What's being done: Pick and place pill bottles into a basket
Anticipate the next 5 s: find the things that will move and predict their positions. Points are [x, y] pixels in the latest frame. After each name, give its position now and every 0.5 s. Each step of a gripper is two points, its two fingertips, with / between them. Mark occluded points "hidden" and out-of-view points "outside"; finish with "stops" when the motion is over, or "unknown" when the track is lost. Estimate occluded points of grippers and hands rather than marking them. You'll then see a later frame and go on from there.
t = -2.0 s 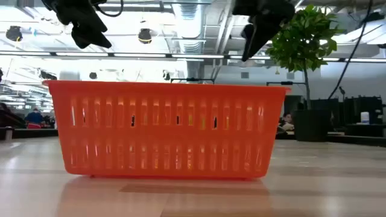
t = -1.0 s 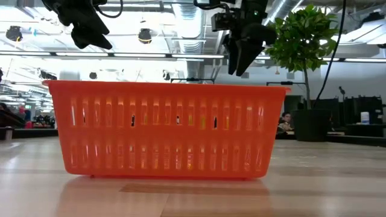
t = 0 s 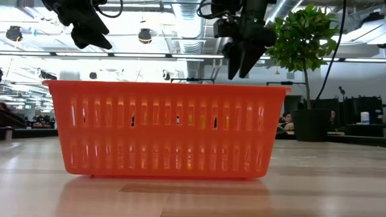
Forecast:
robot's right gripper: [240, 78]/[230, 79] [240, 88]/[230, 89] [232, 96]/[223, 97] [242, 112]/[233, 112] [236, 111]/[228, 112] [233, 110]/[225, 111] [236, 118]/[228, 118] [233, 121]/[225, 121] [235, 132]/[227, 131] [236, 132]/[228, 130] [236, 132]/[230, 131]

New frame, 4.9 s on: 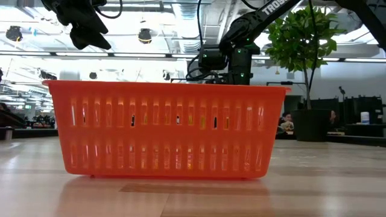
amber pill bottle with white cap: hidden hidden hidden hidden hidden hidden [221, 69] [221, 68] [221, 67] [219, 70] [209, 81]
robot's left gripper: [110, 48]/[108, 34] [110, 48]/[108, 34] [110, 48]/[108, 34] [110, 48]/[108, 34] [108, 50]/[104, 37] [106, 51]/[102, 38] [106, 51]/[102, 38] [106, 51]/[102, 37] [106, 51]/[102, 37] [104, 51]/[101, 37] [102, 52]/[98, 38]
robot's right gripper: [235, 132]/[230, 131] [237, 132]/[232, 131] [232, 124]/[228, 124] [232, 115]/[227, 115] [236, 108]/[230, 110] [233, 90]/[226, 94] [229, 58]/[219, 66] [225, 37]/[211, 51] [225, 18]/[205, 38] [234, 67]/[205, 81] [222, 72]/[194, 83]

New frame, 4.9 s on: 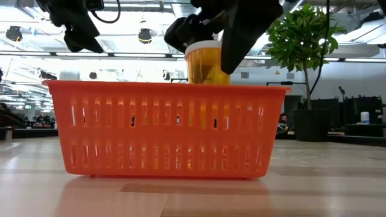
amber pill bottle with white cap: [209, 81] [209, 81] [209, 83] [211, 87] [212, 90] [211, 89] [215, 93] [216, 118] [216, 127] stops
robot's left gripper: [102, 52]/[98, 37] [102, 52]/[98, 37] [102, 52]/[98, 37] [102, 52]/[98, 37] [102, 52]/[98, 37] [102, 52]/[98, 37] [102, 52]/[98, 37] [102, 52]/[98, 37] [102, 52]/[98, 37] [121, 58]/[114, 49] [141, 72]/[135, 68]
robot's right gripper: [222, 72]/[195, 83] [223, 73]/[194, 82] [228, 72]/[197, 81] [226, 71]/[194, 78] [230, 82]/[197, 88] [229, 82]/[194, 88] [235, 82]/[197, 89] [237, 82]/[197, 89] [241, 62]/[210, 73] [231, 38]/[223, 49] [239, 16]/[240, 23]

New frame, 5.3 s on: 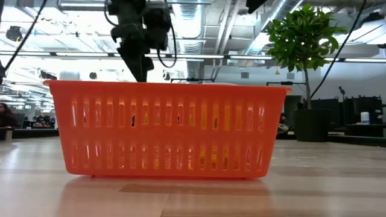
robot's left gripper: [144, 89]/[140, 82] [145, 97]/[139, 94] [149, 96]/[142, 93] [151, 105]/[138, 100] [157, 104]/[142, 102] [154, 110]/[139, 109] [156, 113]/[141, 113] [158, 113]/[143, 114] [157, 119]/[142, 119] [157, 121]/[143, 121] [158, 124]/[144, 124]
robot's right gripper: [248, 6]/[250, 13] [257, 2]/[259, 8] stops

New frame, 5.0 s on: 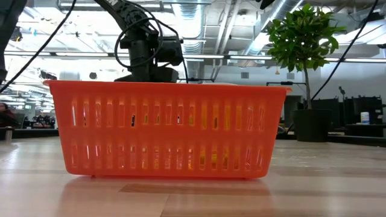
amber pill bottle with white cap: hidden hidden hidden hidden hidden hidden [124, 56] [120, 49] [148, 39] [130, 38] [121, 56]
robot's left gripper: [158, 124]/[144, 124] [157, 129]/[143, 129] [155, 129]/[144, 128] [153, 127]/[145, 126] [145, 124]/[136, 122] [146, 86]/[137, 83] [131, 57]/[112, 50] [135, 55]/[105, 45] [165, 52]/[134, 39] [151, 49]/[110, 34] [147, 70]/[100, 58]

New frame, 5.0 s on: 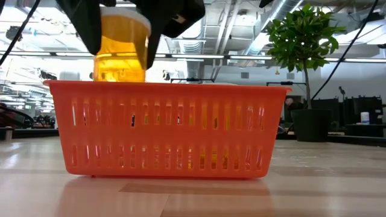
amber pill bottle with white cap: [121, 56] [121, 73] [120, 87] [120, 111] [118, 121] stops
robot's left gripper: [147, 70]/[100, 58] [149, 84]/[98, 72] [148, 98]/[91, 88] [151, 100]/[88, 89] [150, 91]/[84, 80] [147, 46]/[105, 39] [134, 56]/[105, 50] [141, 75]/[126, 71] [143, 75]/[126, 71] [154, 68]/[138, 65] [165, 66]/[149, 62]
robot's right gripper: outside/[261, 7] outside/[260, 4] outside/[260, 4] outside/[260, 4] outside/[260, 4] outside/[260, 4] [250, 6]/[253, 14] [238, 23]/[238, 28] [244, 26]/[247, 31] [242, 29]/[249, 38] [241, 16]/[241, 29]

